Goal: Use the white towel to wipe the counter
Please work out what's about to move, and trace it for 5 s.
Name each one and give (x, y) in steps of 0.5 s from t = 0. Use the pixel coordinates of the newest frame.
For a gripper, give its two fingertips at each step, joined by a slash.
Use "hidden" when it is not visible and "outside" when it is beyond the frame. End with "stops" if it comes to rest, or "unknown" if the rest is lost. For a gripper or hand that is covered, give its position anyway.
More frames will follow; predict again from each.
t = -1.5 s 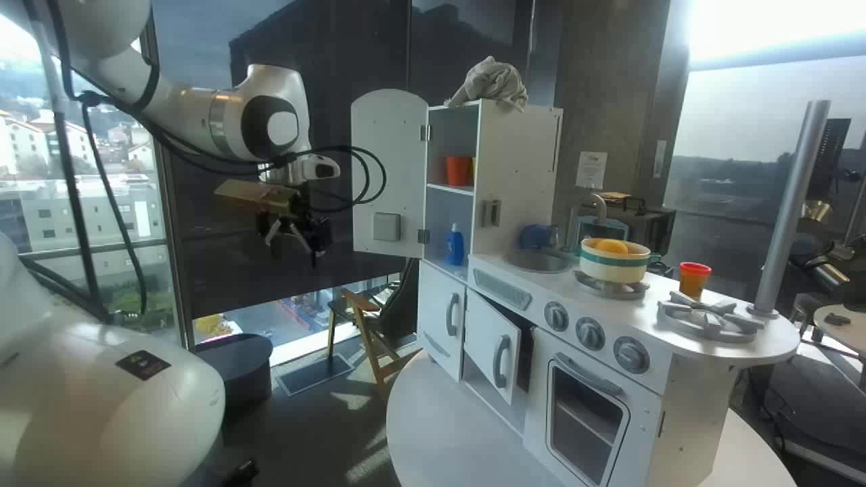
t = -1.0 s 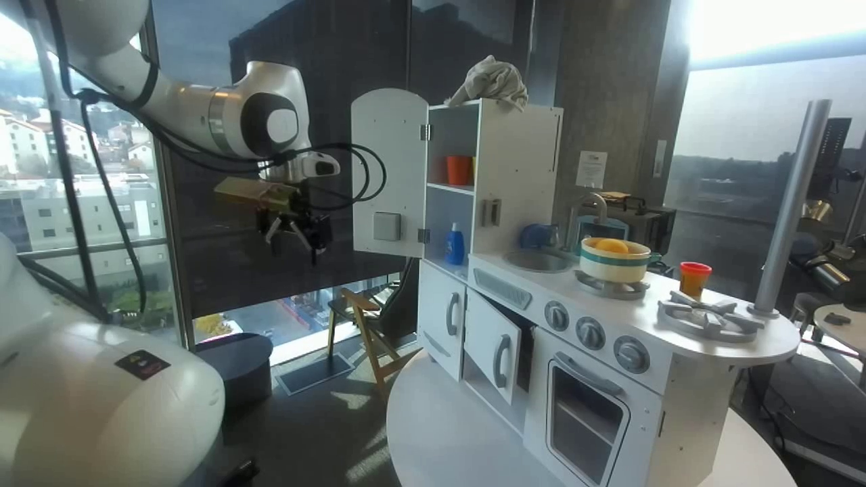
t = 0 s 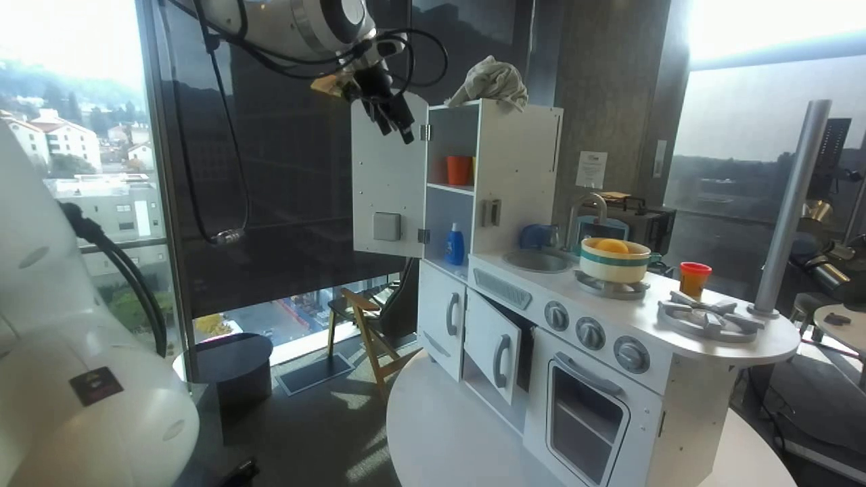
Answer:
white towel: (490, 84) (490, 84) (490, 84) (491, 84) (492, 84) (487, 88) (470, 99) (453, 110) (445, 180) (458, 258) (458, 315)
gripper: (409, 143)/(387, 135) (454, 93)/(436, 86) (470, 86)/(455, 77) (488, 82)/(474, 74) (492, 80)/(482, 75) (481, 75)/(480, 74) (469, 56)/(468, 56) (450, 79)/(450, 80) (442, 153)/(442, 154) (458, 230)/(458, 229) (455, 285)/(456, 284)

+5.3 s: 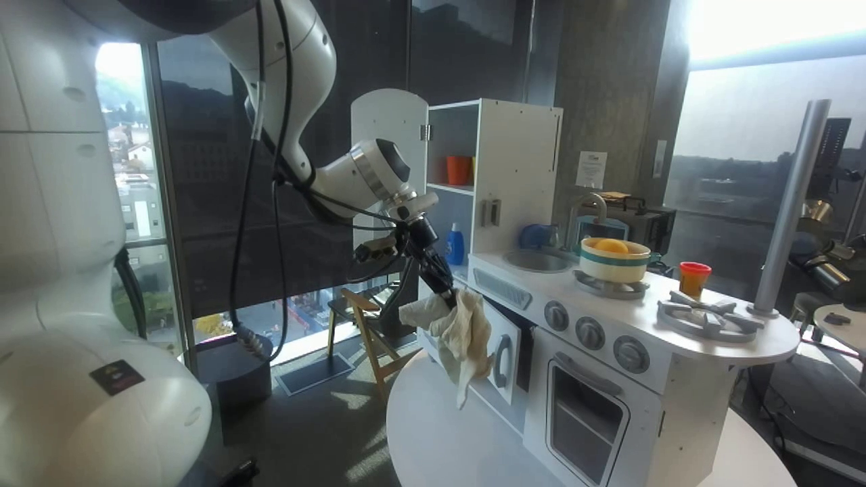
white towel: (459, 337) (470, 373) (494, 384) (518, 391) (535, 392) (541, 386) (544, 350) (535, 334) (525, 321) (513, 313) (494, 297)
gripper: (457, 306)/(458, 304) (466, 343)/(467, 341) (487, 355)/(488, 354) (512, 360)/(513, 358) (531, 360)/(532, 357) (540, 349)/(543, 346) (546, 319)/(550, 316) (546, 280)/(549, 276) (512, 284)/(515, 281) (510, 290)/(512, 287) (479, 264)/(480, 261)

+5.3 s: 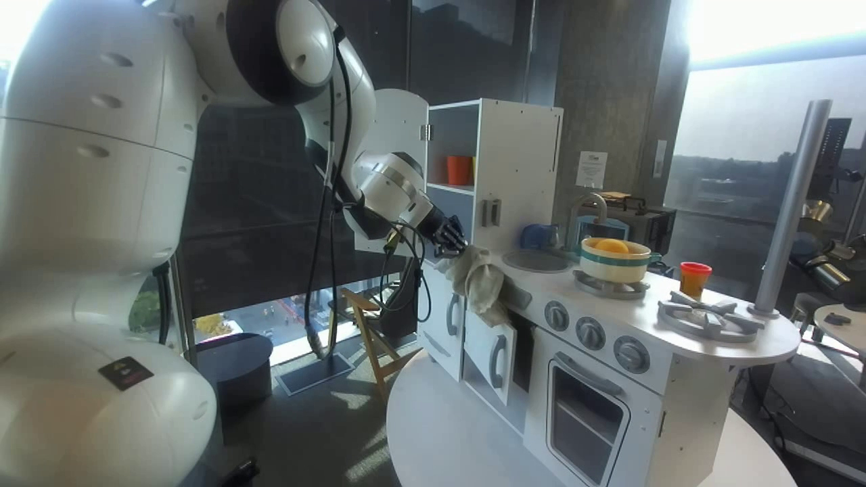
white towel: (478, 283) (488, 297) (495, 301) (502, 304) (497, 293) (483, 270) (496, 235) (511, 159) (509, 77) (475, 44) (457, 72)
gripper: (469, 257)/(470, 254) (484, 274)/(486, 271) (502, 284)/(503, 281) (508, 287)/(510, 284) (480, 263)/(481, 260) (475, 244)/(475, 241) (492, 208)/(493, 205) (503, 133)/(503, 130) (501, 43)/(502, 38) (464, 12)/(464, 7) (447, 49)/(447, 45)

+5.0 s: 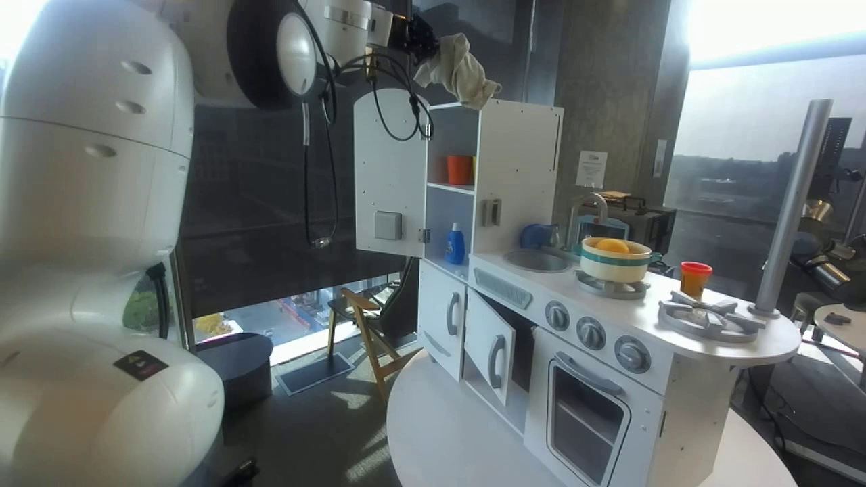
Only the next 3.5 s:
white towel: (457, 72) (469, 80) (486, 82) stops
gripper: (447, 49)/(447, 45) (467, 66)/(467, 63) (487, 70)/(485, 64) (481, 65)/(477, 42) (475, 62)/(471, 34) (470, 63)/(468, 40) (457, 83)/(457, 68) (453, 120)/(455, 106)

